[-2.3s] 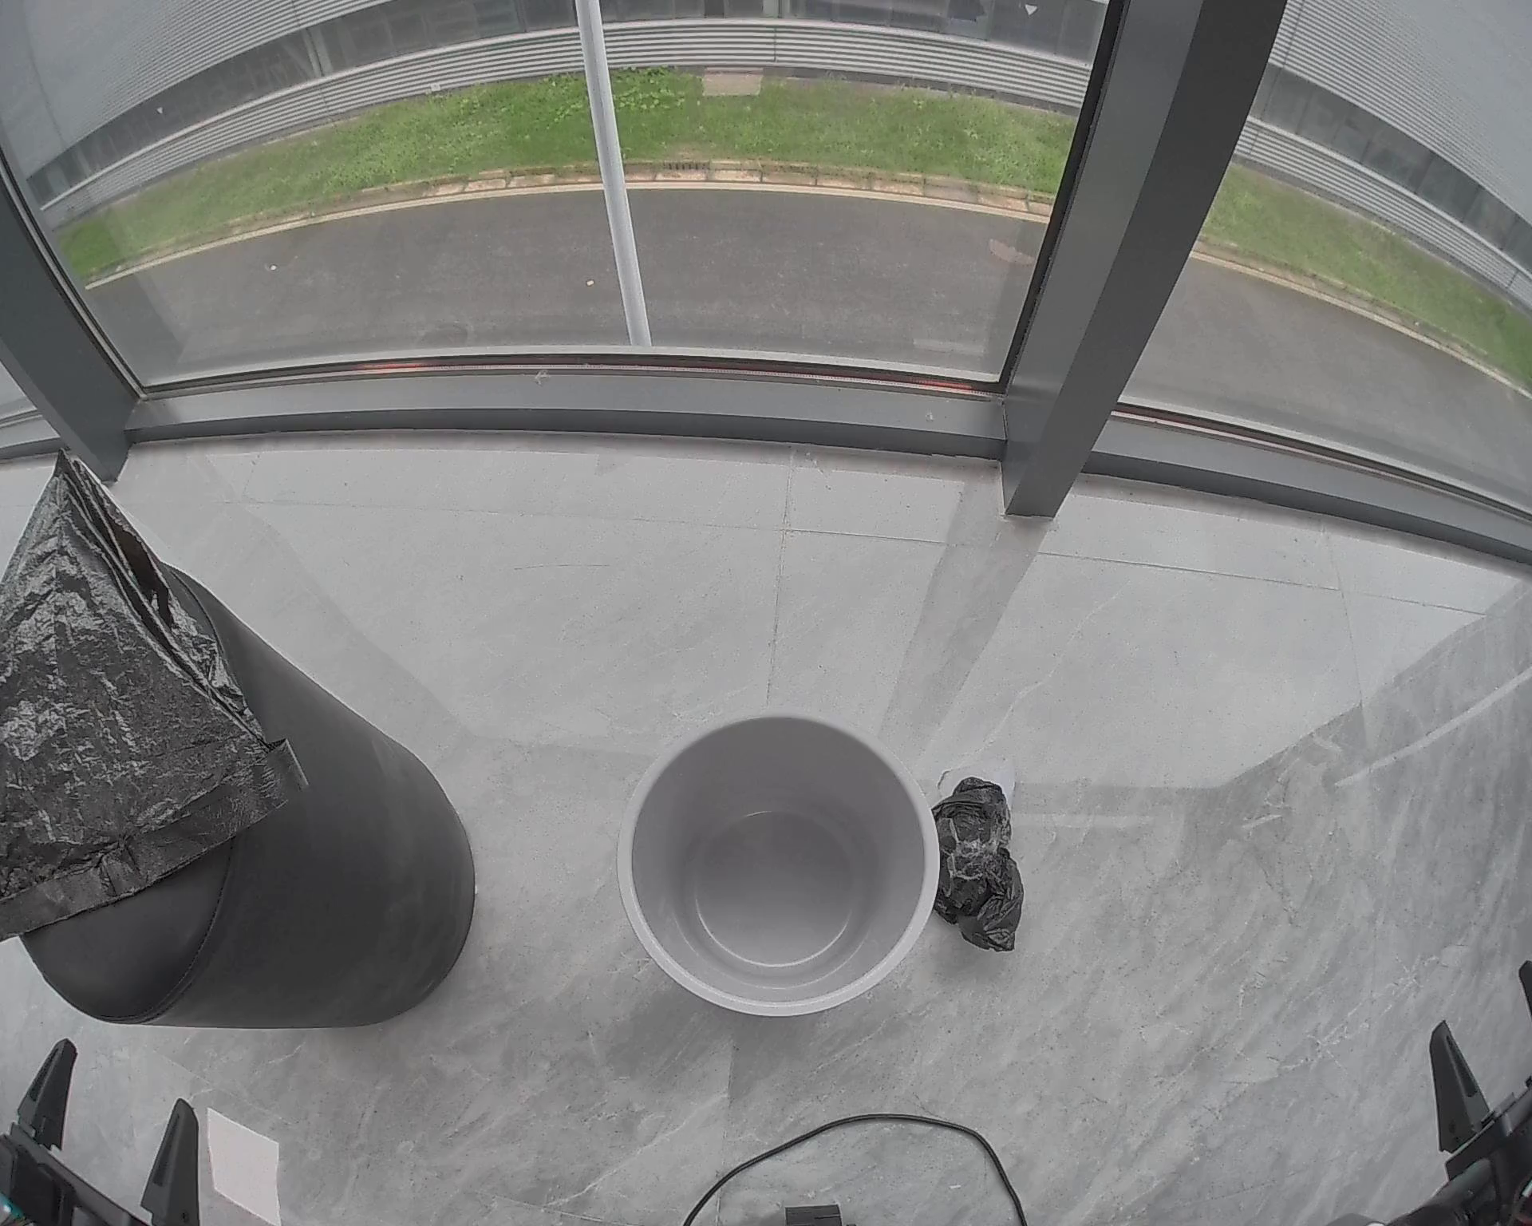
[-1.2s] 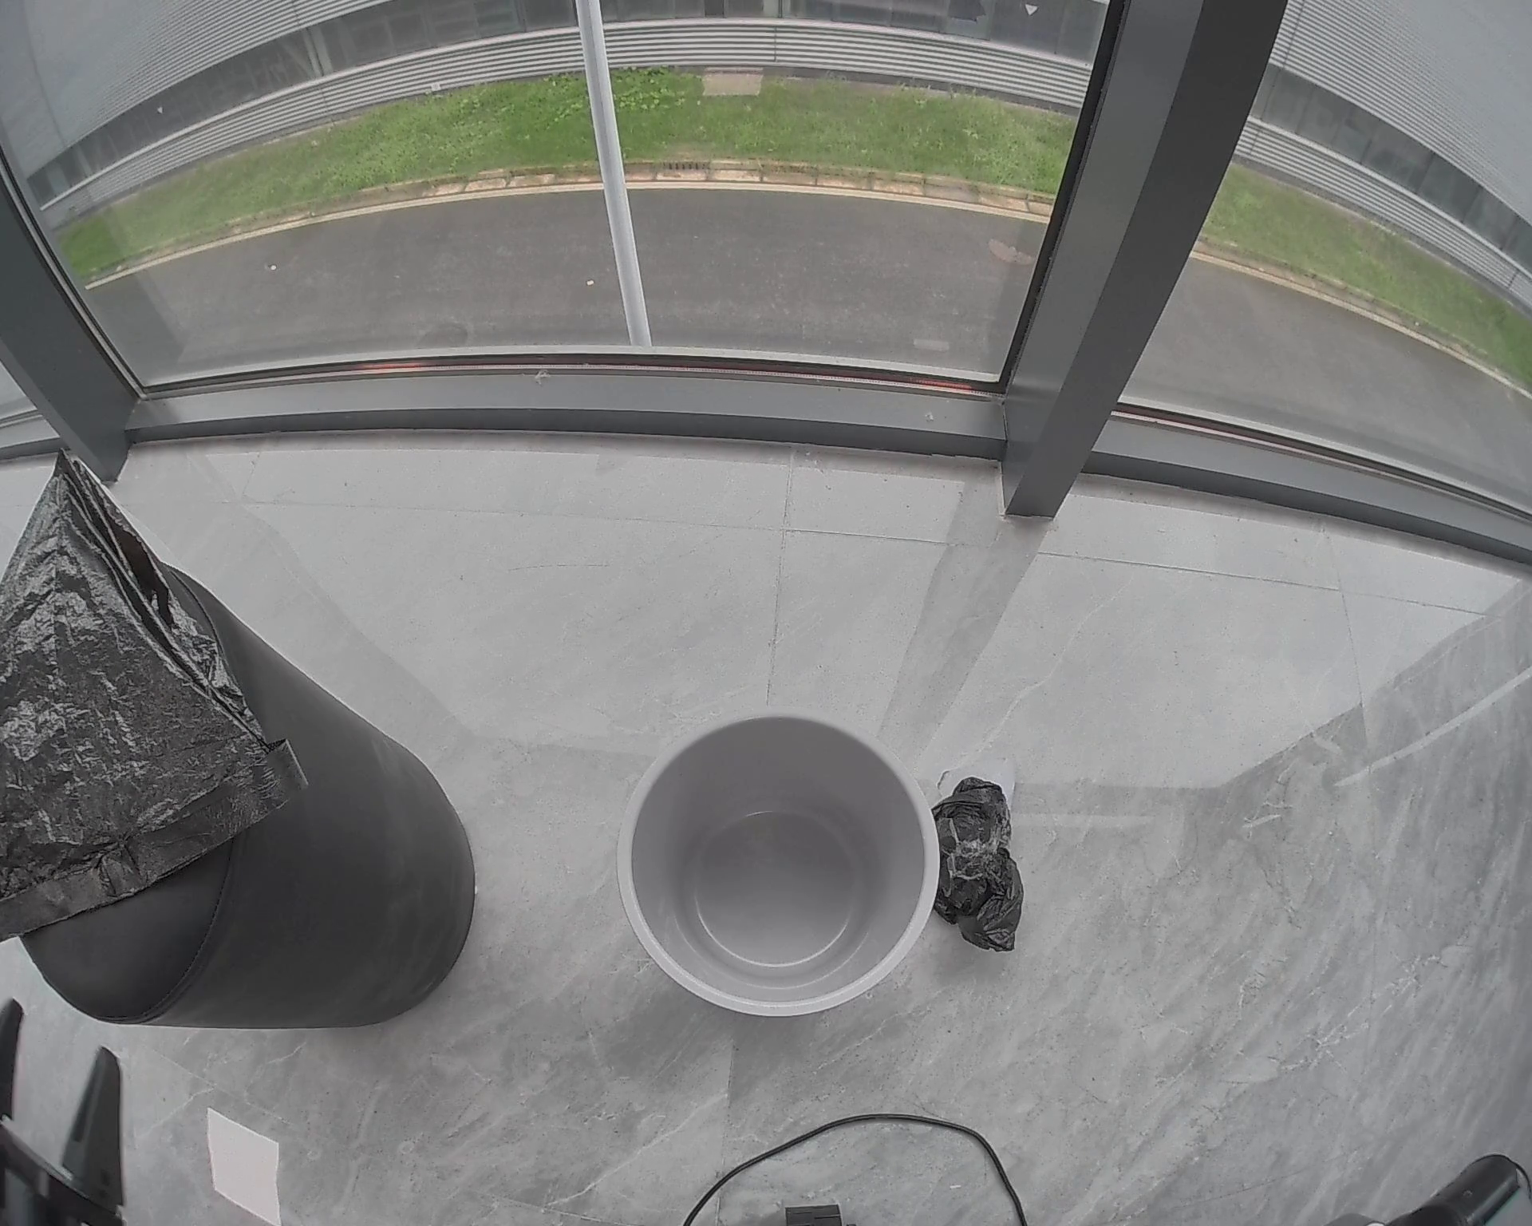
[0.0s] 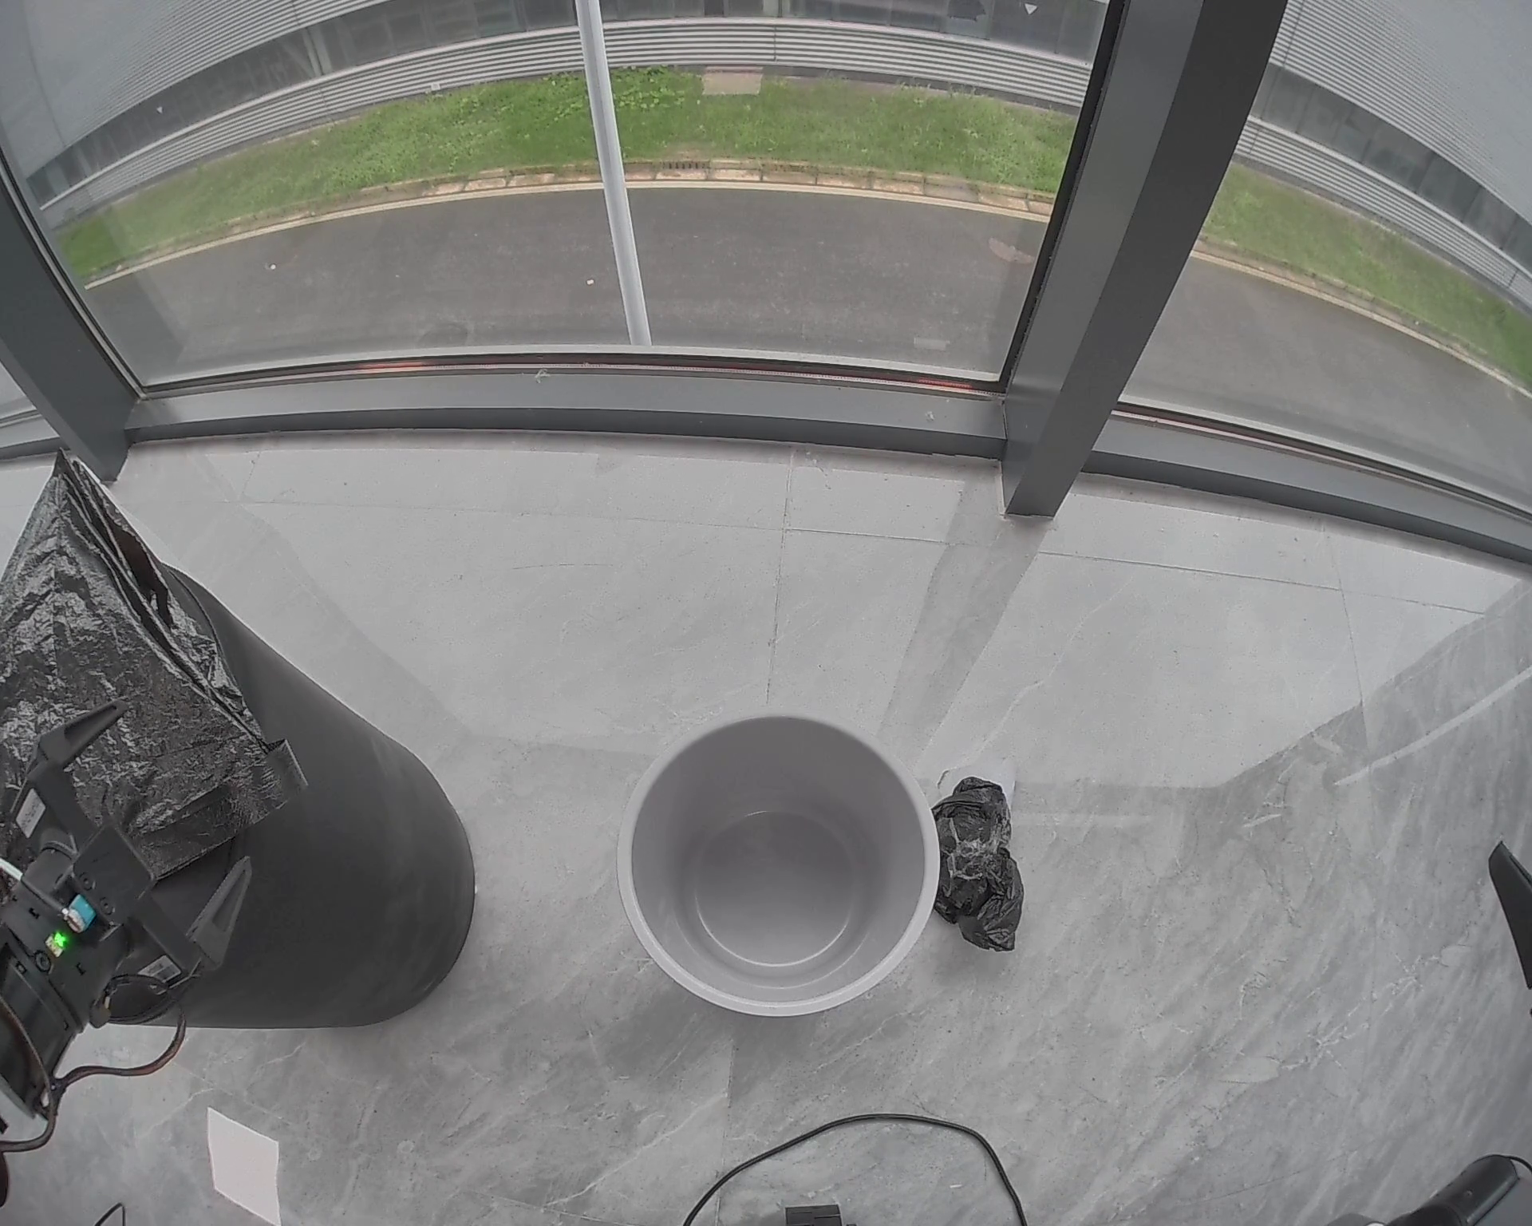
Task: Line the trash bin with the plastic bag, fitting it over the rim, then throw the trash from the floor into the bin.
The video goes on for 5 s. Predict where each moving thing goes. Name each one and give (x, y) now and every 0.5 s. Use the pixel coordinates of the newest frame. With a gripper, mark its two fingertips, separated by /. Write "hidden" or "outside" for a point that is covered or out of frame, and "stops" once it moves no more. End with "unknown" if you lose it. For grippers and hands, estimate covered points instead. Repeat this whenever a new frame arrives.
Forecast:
black plastic bag: (120, 714) (120, 714) (117, 711) (113, 706) (107, 700) (102, 688) (100, 672) (109, 654) (118, 641) (163, 631) (231, 624)
robot's left gripper: (141, 721)/(251, 869) (196, 706)/(303, 850) (187, 677)/(296, 812) (169, 637)/(278, 757) (160, 618)/(269, 730) (219, 666)/(225, 672) (207, 639)/(213, 644) (228, 539)/(235, 540) (201, 478)/(207, 476) (272, 480)/(278, 478) (359, 473)/(365, 470)
robot's right gripper: (1505, 850)/outside (1495, 864)/outside (1497, 868)/outside (1508, 868)/outside (1507, 884)/outside (1504, 891)/outside (1500, 894)/outside (1510, 818)/outside (1436, 772)/(1515, 731) (1368, 630)/(1464, 610) (1160, 663)/(1281, 647)

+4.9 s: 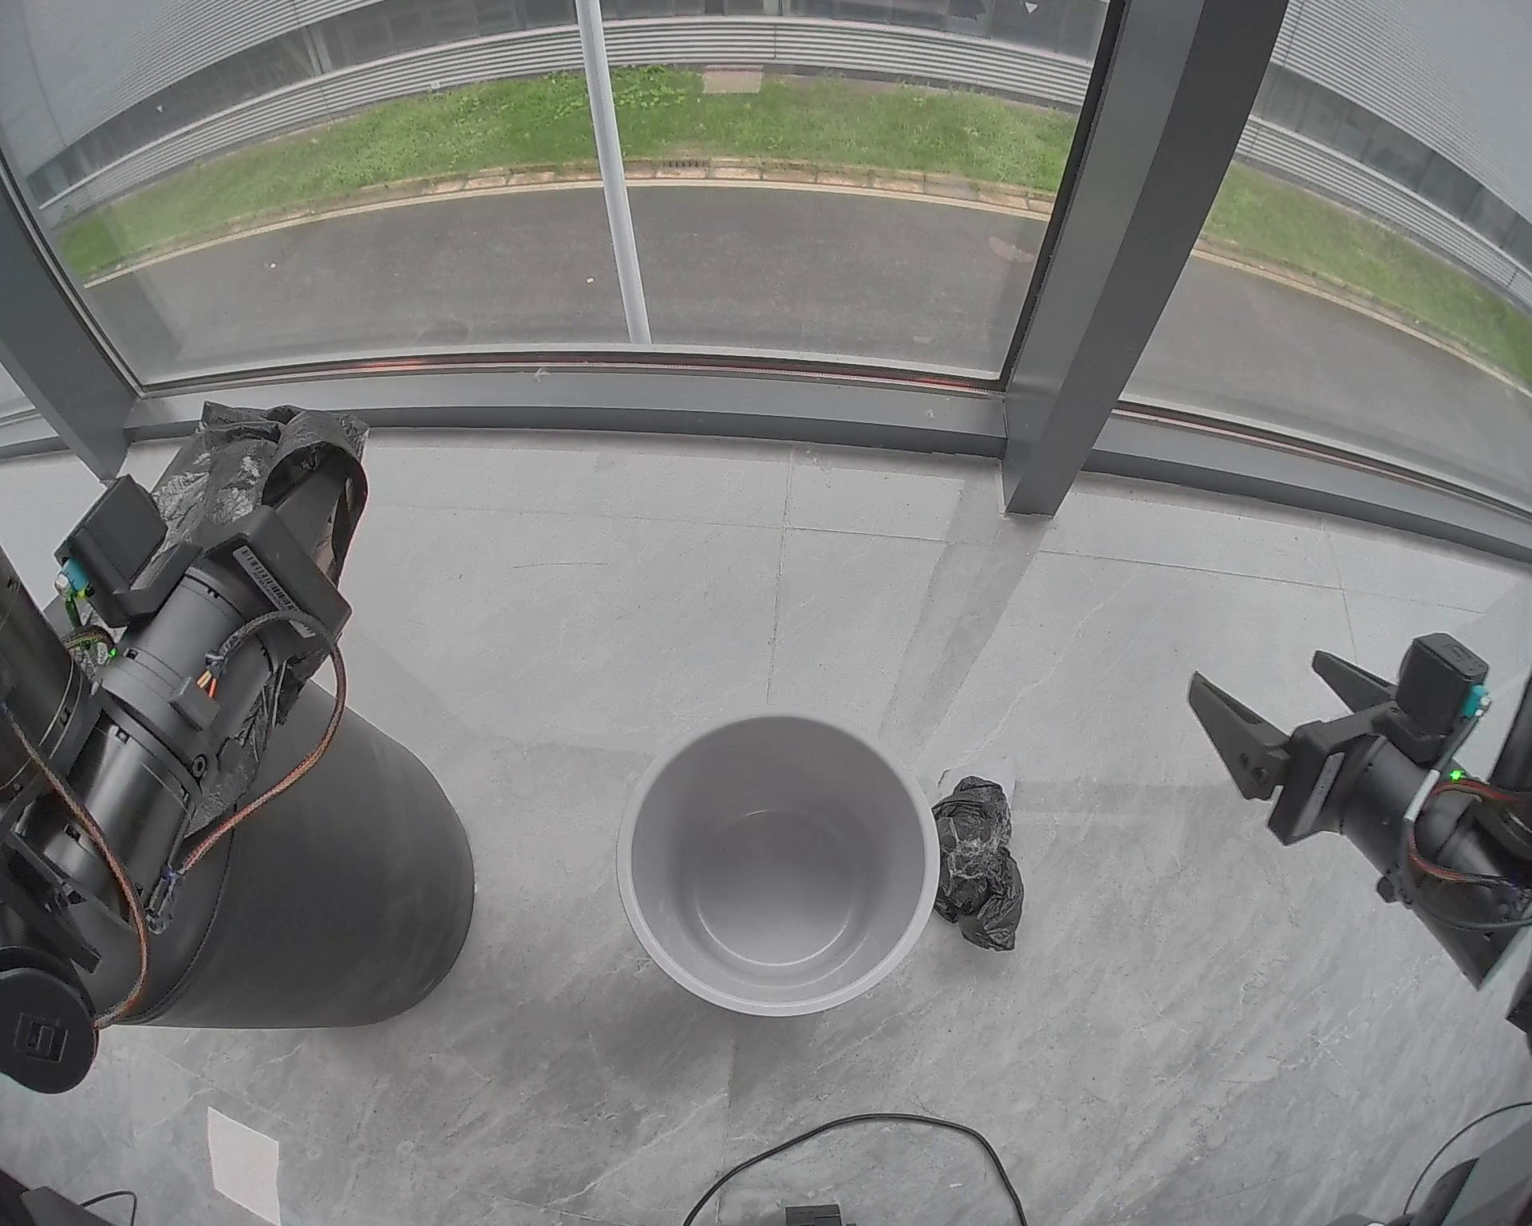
black plastic bag: (220, 623) (272, 629) (315, 623) (387, 600) (608, 546) (591, 536) (568, 512) (577, 486) (546, 470) (524, 454) (533, 455)
robot's left gripper: (352, 484)/(357, 482) (408, 466)/(412, 462) (431, 375)/(436, 370) (486, 361)/(492, 355) (540, 334)/(545, 327) (586, 318)/(592, 309) (587, 284)/(593, 274) (563, 233)/(568, 222) (512, 182)/(516, 170) (527, 183)/(531, 169) (531, 186)/(535, 172)
robot's right gripper: (1201, 680)/(1317, 660) (1000, 692)/(1140, 665) (933, 722)/(1079, 687) (901, 742)/(1050, 703) (887, 746)/(1038, 705) (817, 758)/(973, 714) (715, 813)/(883, 758) (688, 825)/(852, 771) (658, 815)/(821, 763) (637, 802)/(789, 755) (698, 776)/(705, 774)

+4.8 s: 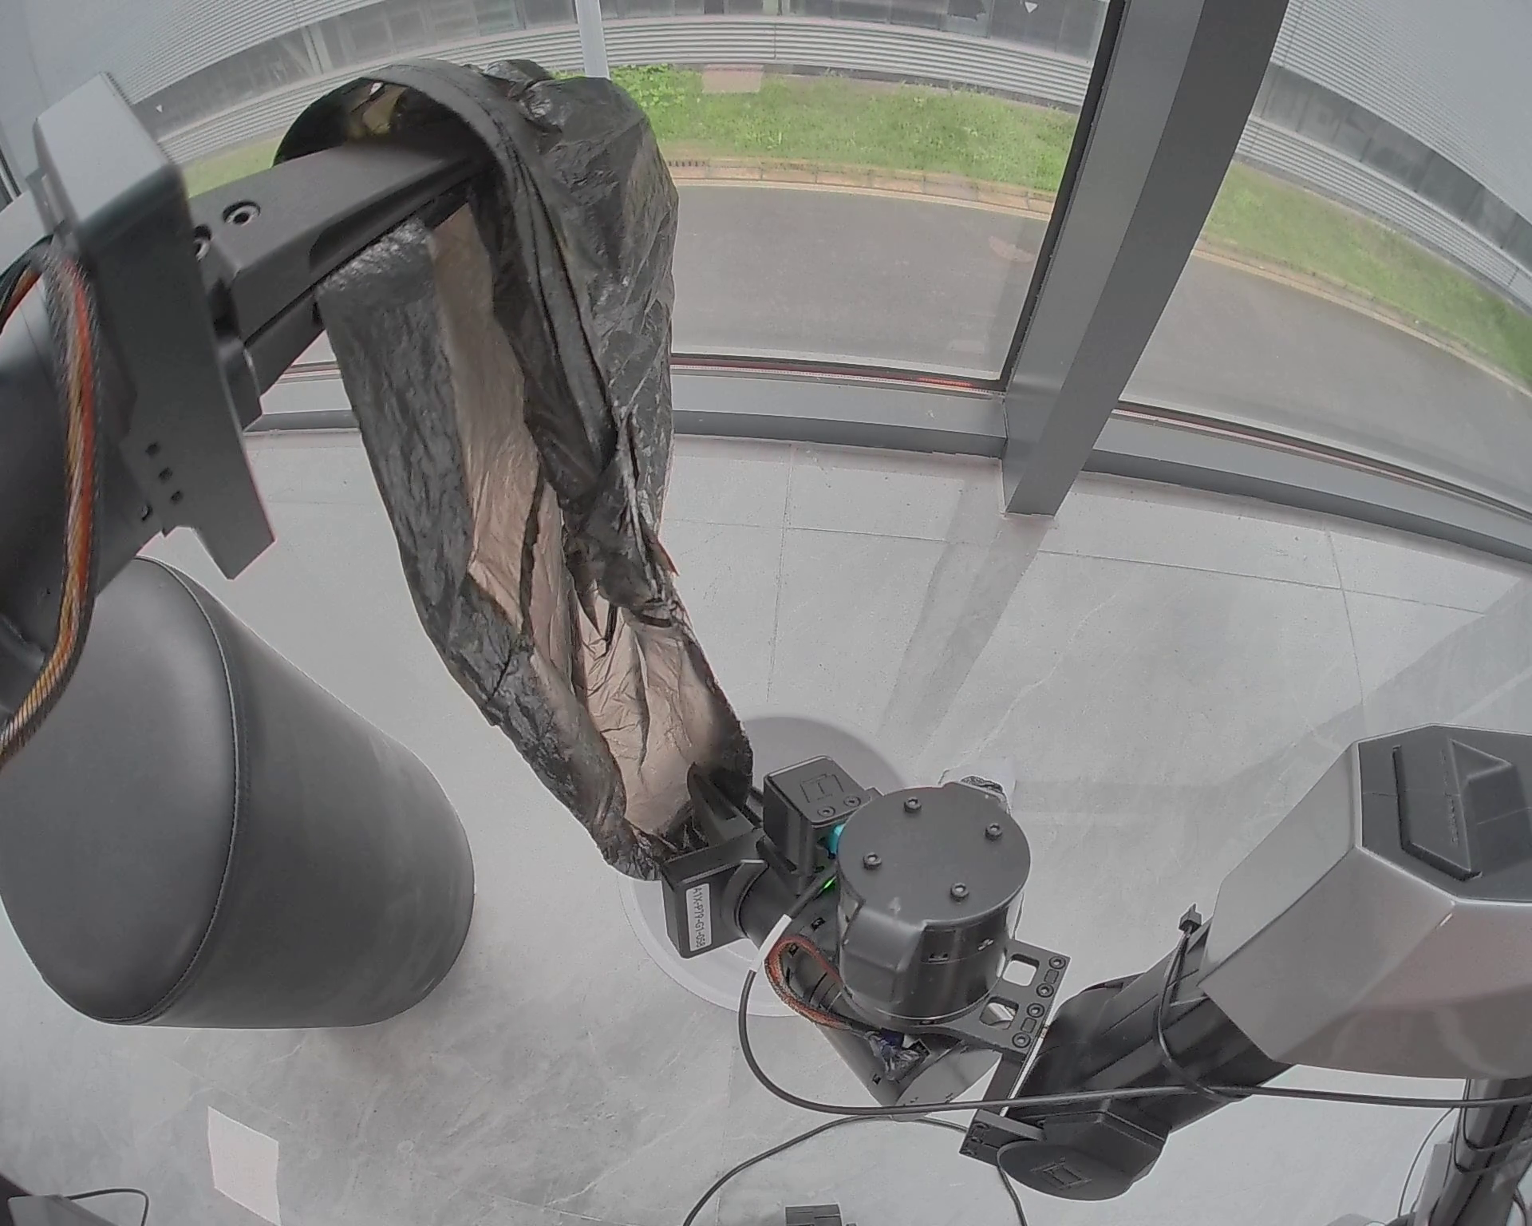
black plastic bag: (531, 445) (536, 469) (627, 646) (730, 777) (785, 869) (796, 894) (795, 891) (782, 886) (773, 870) (781, 874) (790, 878)
robot's left gripper: (532, 182)/(536, 168) (544, 217)/(548, 204) (578, 388)/(582, 378) (681, 539)/(687, 533) (722, 706)/(728, 701) (736, 769)/(741, 765) (728, 785)/(732, 782) (721, 781)/(724, 778) (708, 756)/(712, 753) (706, 713)/(710, 709) (702, 747)/(706, 744)
robot's right gripper: (697, 771)/(707, 768) (718, 797)/(725, 794) (792, 908)/(799, 905) (810, 1017)/(816, 1013) (835, 1032)/(841, 1029) (847, 1018)/(852, 1016) (828, 988)/(833, 987) (811, 953)/(816, 952) (811, 927)/(816, 927) (803, 875)/(808, 875) (827, 935)/(831, 935)

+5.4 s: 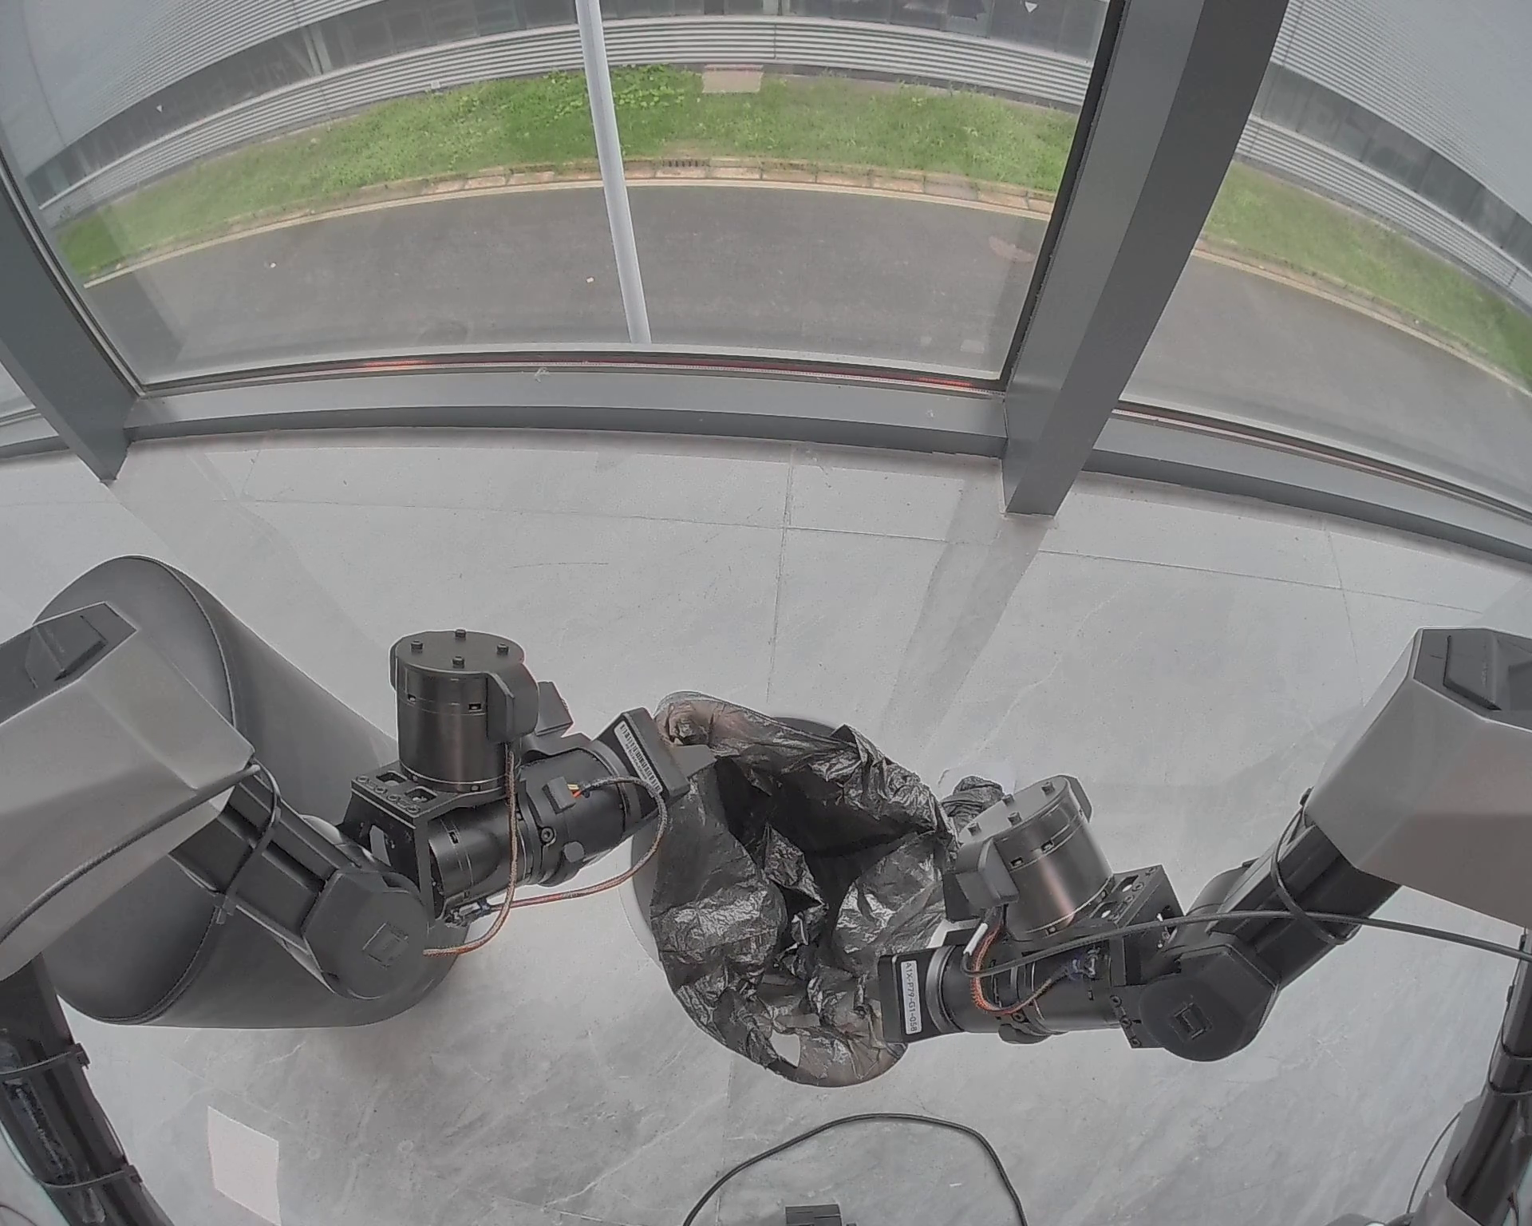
robot's left gripper: (707, 776)/(711, 773) (704, 788)/(708, 786) (682, 782)/(686, 779) (667, 776)/(670, 774) (667, 778)/(670, 775) (667, 774)/(670, 772) (655, 768)/(658, 765) stops
robot's right gripper: (873, 986)/(878, 985) (888, 976)/(893, 975) (905, 968)/(909, 967) (919, 960)/(924, 959) (889, 963)/(942, 956) (863, 930)/(977, 920) (814, 791)/(931, 786) (789, 742)/(907, 722) (779, 747)/(896, 722) (758, 769)/(878, 739) (762, 764)/(880, 735)

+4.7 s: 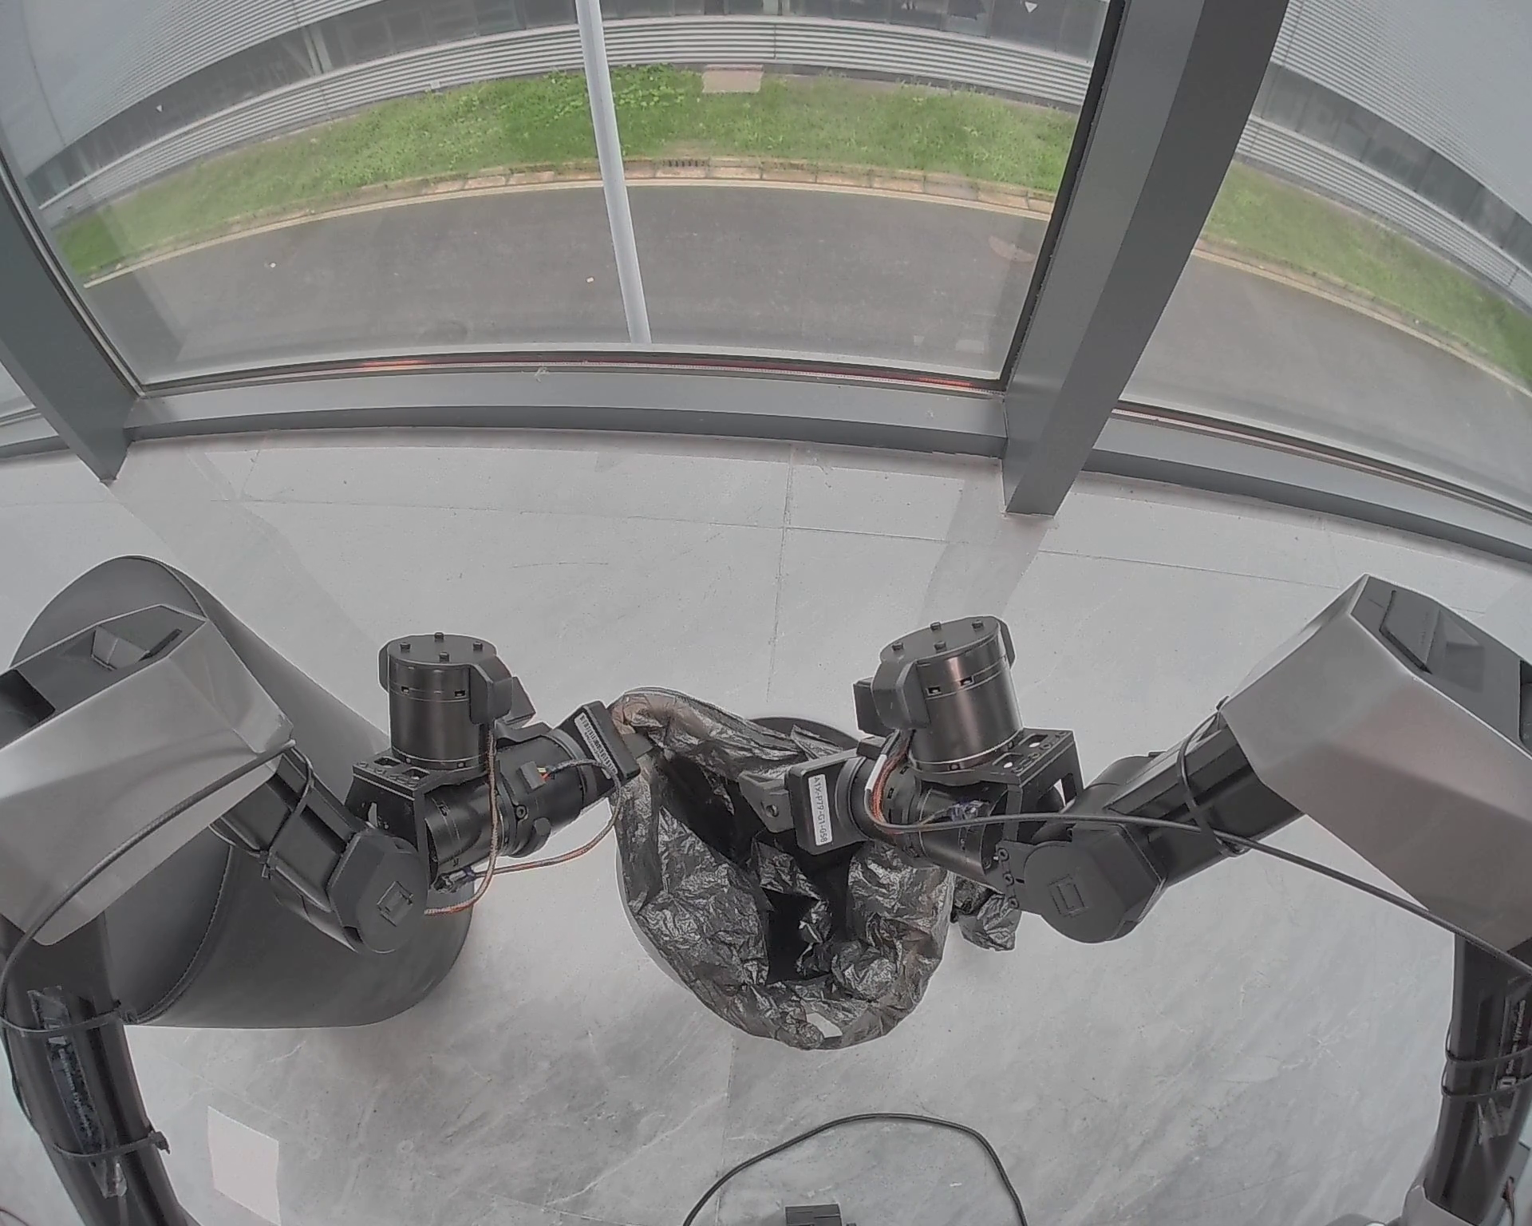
robot's left gripper: (648, 760)/(652, 758) (648, 762)/(651, 759) (643, 765)/(647, 763) (635, 779)/(638, 777) (630, 779)/(633, 777) (624, 779)/(628, 777) (626, 781)/(630, 779) (589, 799)/(666, 753) (552, 802)/(624, 754) (555, 824)/(626, 777) (559, 838)/(630, 793)
robot's right gripper: (750, 778)/(870, 747) (778, 745)/(893, 720) (792, 718)/(904, 698) (802, 706)/(914, 688) (814, 694)/(925, 678) (816, 701)/(927, 685) (818, 702)/(928, 686) stops

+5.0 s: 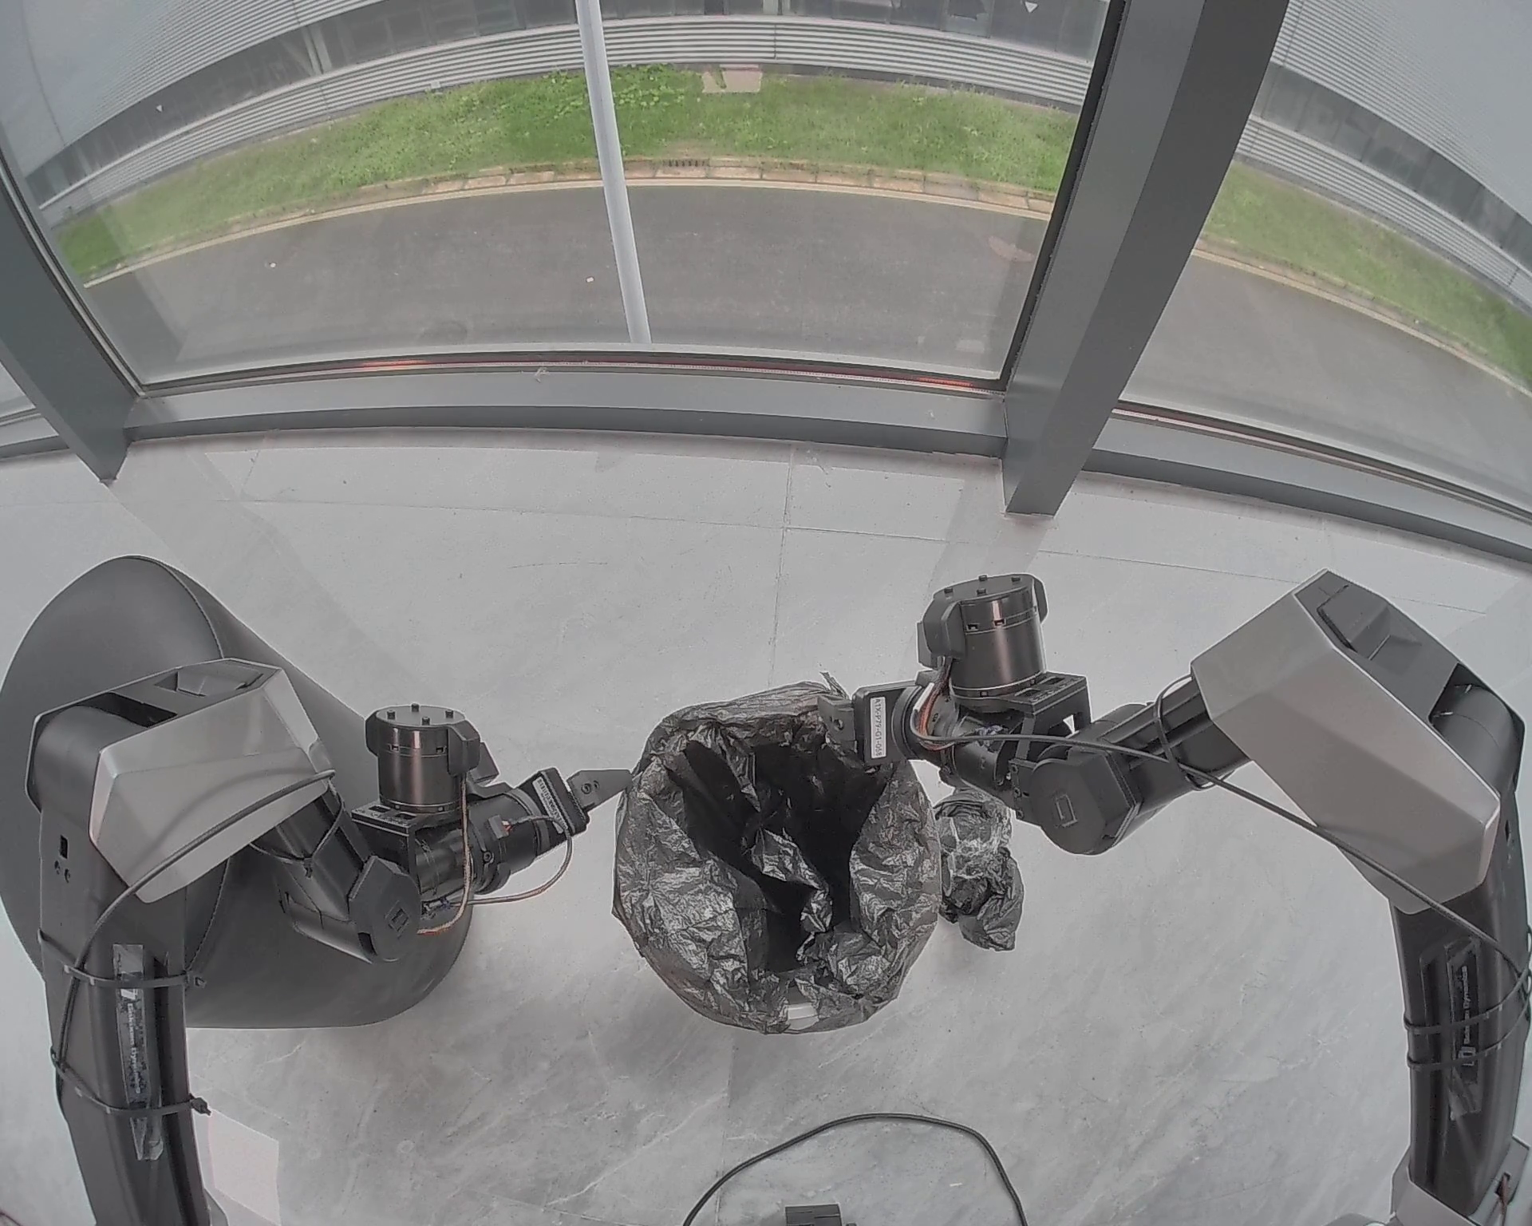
robot's left gripper: (559, 838)/(630, 793) (559, 843)/(630, 797) (552, 831)/(623, 784) (530, 817)/(605, 767) (601, 904)/(702, 881) (644, 1006)/(754, 1004) (628, 946)/(732, 928) (597, 913)/(696, 889) (586, 915)/(683, 889) (588, 908)/(692, 882) (560, 821)/(668, 788)
robot's right gripper: (829, 699)/(938, 685) (843, 694)/(951, 682) (841, 674)/(952, 665) (829, 676)/(947, 663) (925, 707)/(1033, 697) (994, 718)/(1091, 719) (999, 717)/(1095, 720) (997, 728)/(1092, 730) (997, 731)/(1092, 733) (992, 735)/(1088, 736) (951, 713)/(1054, 708)

